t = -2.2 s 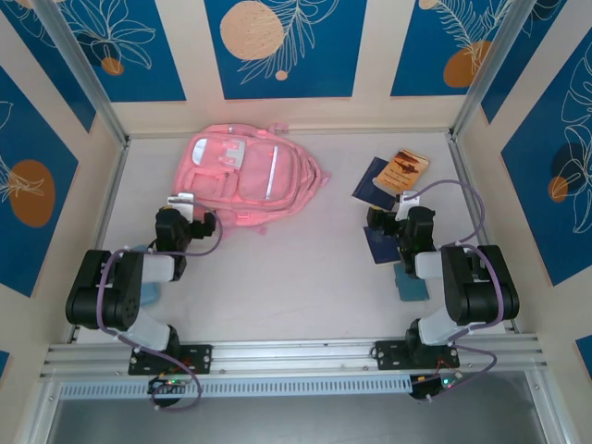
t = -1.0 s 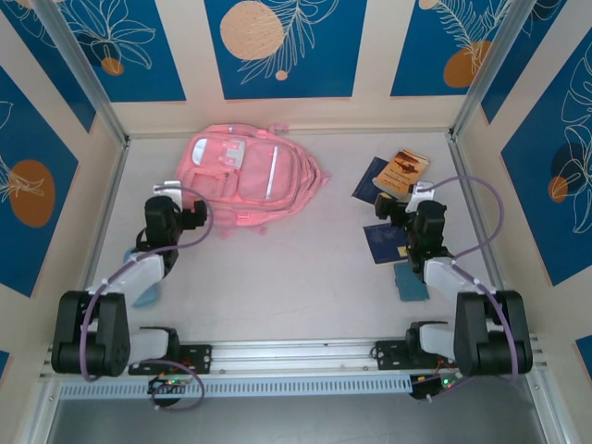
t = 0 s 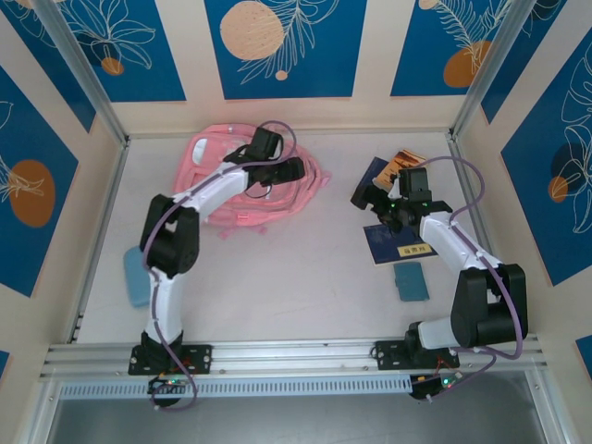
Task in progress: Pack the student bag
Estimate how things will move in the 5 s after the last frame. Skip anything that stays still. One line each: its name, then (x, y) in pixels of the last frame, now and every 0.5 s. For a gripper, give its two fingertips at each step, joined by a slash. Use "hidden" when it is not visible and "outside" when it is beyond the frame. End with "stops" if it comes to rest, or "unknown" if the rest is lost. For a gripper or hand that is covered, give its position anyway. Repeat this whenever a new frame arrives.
pink backpack: (247, 176) (245, 185) (248, 228) (248, 228) (244, 226) (247, 224) (246, 224) (246, 224) (245, 220) (244, 217) (243, 216)
robot's left gripper: (278, 177)/(299, 172) (282, 206)/(302, 203) (256, 260)/(276, 262) (223, 262)/(234, 258) (220, 237)/(231, 234) (235, 224)/(257, 225) (270, 239)/(285, 247) (267, 238)/(283, 249) (269, 238)/(273, 241) (251, 219)/(254, 221) (240, 212)/(242, 212)
robot's right gripper: (356, 200)/(379, 216) (357, 203)/(381, 220) (321, 211)/(345, 220) (292, 234)/(314, 238) (278, 248)/(296, 253) (311, 212)/(339, 224) (339, 221)/(365, 237) (342, 224)/(367, 241) (340, 225)/(363, 240) (310, 221)/(324, 220) (303, 214)/(310, 211)

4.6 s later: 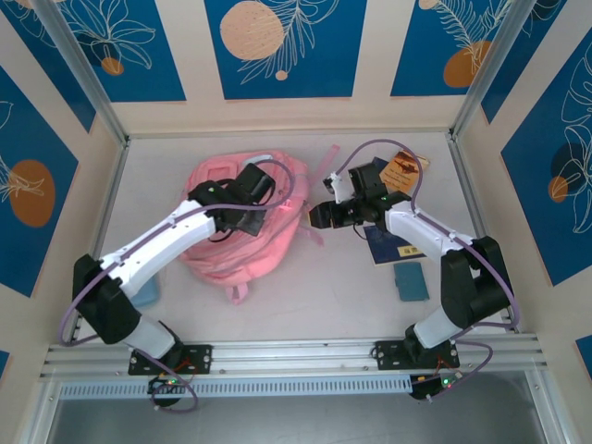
pink backpack: (243, 216) (243, 216) (242, 216) (242, 216) (242, 216) (245, 215) (250, 212) (253, 209) (256, 207) stops
robot's left gripper: (246, 216)/(248, 217) (240, 211)/(242, 212) (240, 211)/(241, 212) (240, 210)/(242, 211) (240, 211)/(242, 211) (242, 212)/(244, 213) (255, 208)/(265, 209) (258, 205)/(275, 213) (285, 220)/(294, 226) (295, 219)/(301, 223) (301, 224)/(301, 224)
robot's right gripper: (310, 219)/(321, 217) (301, 213)/(307, 210) (297, 211)/(304, 207) (293, 214)/(297, 211) (298, 215)/(299, 214) (297, 226)/(297, 226) (295, 249)/(295, 249) (314, 218)/(315, 218) stops

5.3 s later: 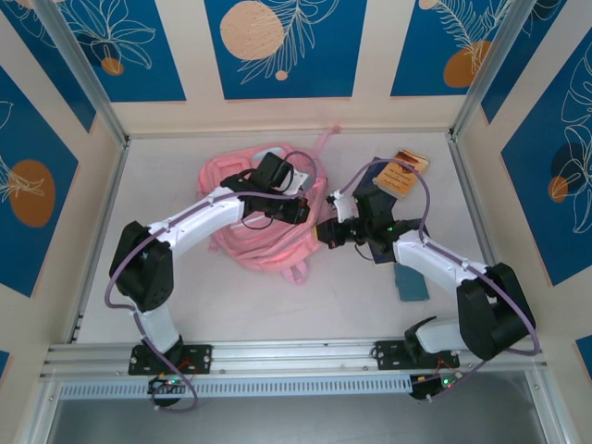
pink backpack: (264, 205) (269, 199) (280, 194) (281, 194) (281, 194) (281, 194) (280, 195) (279, 195) (277, 196) (270, 195) (265, 194)
robot's left gripper: (306, 216)/(306, 216) (315, 194)/(322, 193) (276, 187)/(291, 189) (284, 214)/(297, 224) (291, 213)/(297, 218) (295, 213)/(296, 214) (290, 214)/(290, 214) (285, 206)/(285, 206) (282, 206)/(284, 207) (254, 227)/(268, 227) (257, 245)/(269, 244)
robot's right gripper: (314, 231)/(314, 231) (305, 240)/(306, 240) (327, 220)/(328, 220) (331, 218)/(331, 218) (331, 219)/(332, 219) (310, 244)/(311, 244) (310, 241)/(320, 242) (323, 213)/(335, 224) (307, 207)/(317, 219) (288, 200)/(293, 209) (282, 194)/(285, 199)

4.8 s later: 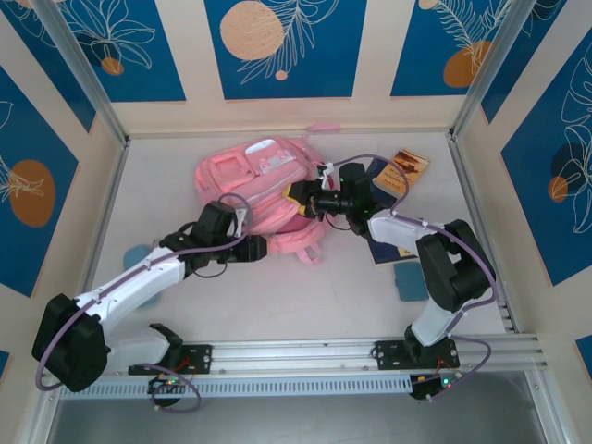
pink backpack: (265, 194) (265, 194) (265, 194) (267, 197) (268, 199) (260, 196) (241, 191) (232, 189) stops
navy book with yellow title label: (400, 241) (400, 241) (400, 241) (400, 241) (400, 241) (400, 241) (400, 241) (400, 241) (400, 241) (400, 241) (382, 250)
robot's left gripper: (253, 249)/(266, 249) (263, 241)/(274, 240) (268, 243)/(272, 243) (263, 245)/(263, 245) (235, 252)/(235, 252) (215, 235)/(215, 235) (172, 235)/(190, 227) (164, 238)/(192, 225) (174, 240)/(205, 225) (181, 238)/(211, 225) (187, 240)/(215, 226)
robot's right gripper: (283, 193)/(286, 201) (282, 194)/(284, 198) (281, 194)/(282, 198) (283, 200)/(284, 201) (290, 204)/(291, 205) (286, 204)/(287, 205) (254, 208)/(255, 209) (265, 216)/(283, 226) (346, 216)/(372, 227) (352, 229)/(379, 239) (336, 243)/(363, 250)

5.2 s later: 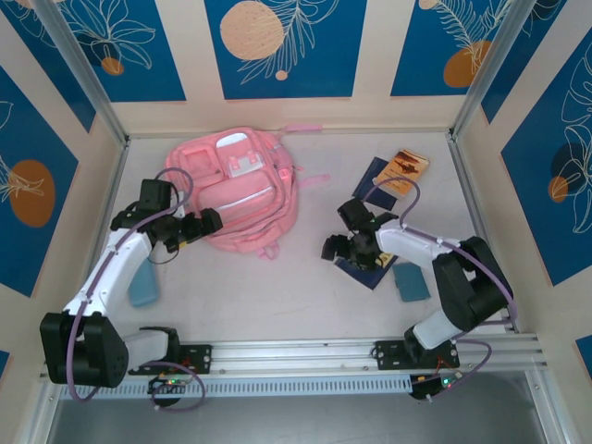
navy book with yellow title label: (372, 255) (364, 263) (364, 263) (341, 262) (317, 269) (316, 270) (316, 269) (314, 267) (312, 257) (308, 235) (304, 214)
robot's left gripper: (190, 240)/(218, 226) (199, 244)/(225, 230) (221, 250)/(248, 239) (257, 252)/(283, 246) (280, 264)/(297, 260) (284, 268)/(294, 266) (285, 268)/(295, 267) (287, 268)/(296, 267) (277, 249)/(300, 248) (265, 230)/(287, 219) (287, 213)/(291, 210)
robot's right gripper: (329, 257)/(356, 264) (352, 249)/(378, 260) (375, 259)/(391, 266) (352, 257)/(367, 260) (328, 258)/(343, 260) (329, 263)/(343, 265) (327, 268)/(337, 269) (328, 262)/(332, 262) (332, 247)/(333, 247) (332, 217)/(333, 217) (327, 212)/(328, 213)

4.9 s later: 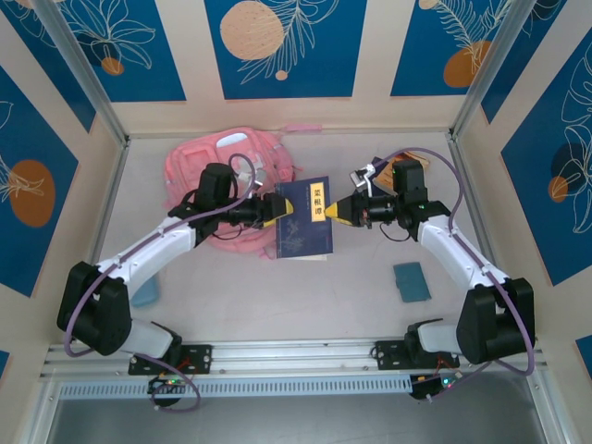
pink backpack: (233, 189) (233, 189) (233, 189) (233, 189) (233, 189) (233, 189) (233, 189) (233, 189) (231, 188) (237, 191) (248, 199)
navy book with yellow title label: (304, 217) (302, 199) (286, 166) (279, 165) (280, 166) (292, 183) (313, 191) (333, 199) (341, 204) (339, 206) (335, 206)
robot's left gripper: (284, 216)/(292, 210) (283, 190)/(284, 189) (269, 163)/(269, 161) (264, 164)/(264, 163) (264, 165)/(264, 164) (263, 191)/(268, 180) (241, 198)/(266, 196) (240, 203)/(256, 214) (243, 206)/(253, 214) (249, 194)/(250, 195) (251, 165)/(251, 165)
robot's right gripper: (327, 212)/(328, 213) (330, 200)/(341, 216) (315, 190)/(318, 216) (302, 174)/(301, 202) (300, 176)/(299, 191) (317, 189)/(318, 191) (357, 202)/(358, 203) (361, 207)/(362, 209) (359, 209)/(360, 210) (361, 212)/(362, 214) (350, 215)/(351, 217)

